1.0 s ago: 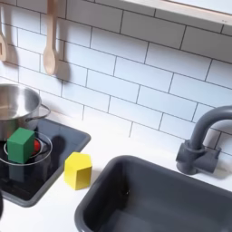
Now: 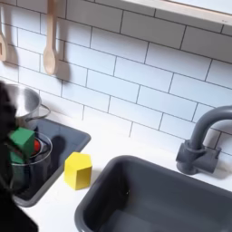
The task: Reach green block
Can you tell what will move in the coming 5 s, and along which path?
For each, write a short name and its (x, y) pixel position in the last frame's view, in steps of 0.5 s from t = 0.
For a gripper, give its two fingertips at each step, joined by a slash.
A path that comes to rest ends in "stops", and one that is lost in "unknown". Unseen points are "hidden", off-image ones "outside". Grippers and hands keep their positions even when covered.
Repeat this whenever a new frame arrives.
gripper: outside outside/(7, 212) outside/(10, 177) outside/(18, 153) outside/(22, 138) outside/(25, 127) outside/(25, 125) outside/(27, 131) outside/(29, 134) outside/(29, 140) (6, 136)/(35, 143)

